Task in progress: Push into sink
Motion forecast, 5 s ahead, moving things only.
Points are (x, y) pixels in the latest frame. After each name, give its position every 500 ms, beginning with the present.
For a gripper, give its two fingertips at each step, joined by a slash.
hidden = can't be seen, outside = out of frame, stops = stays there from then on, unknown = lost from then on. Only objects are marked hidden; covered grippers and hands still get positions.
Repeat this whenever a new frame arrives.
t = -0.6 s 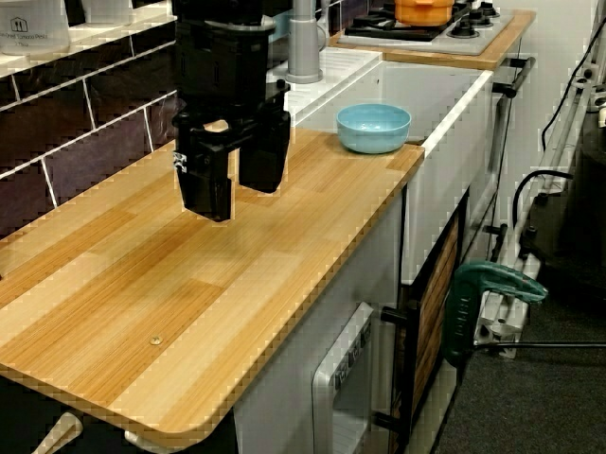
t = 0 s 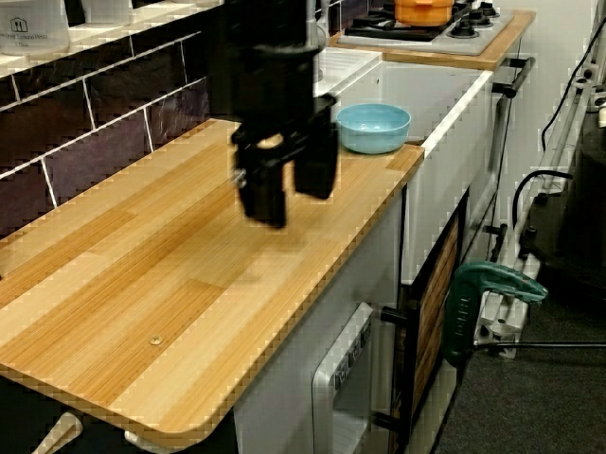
black robot gripper: (268, 224)/(312, 196) (318, 193)/(360, 173) (367, 162)/(408, 150) (361, 161)/(406, 151) (356, 161)/(404, 151) (349, 159)/(399, 149) (342, 156)/(391, 146) (337, 152)/(385, 142) (342, 144)/(388, 135) (347, 135)/(391, 128) (347, 133)/(392, 127)

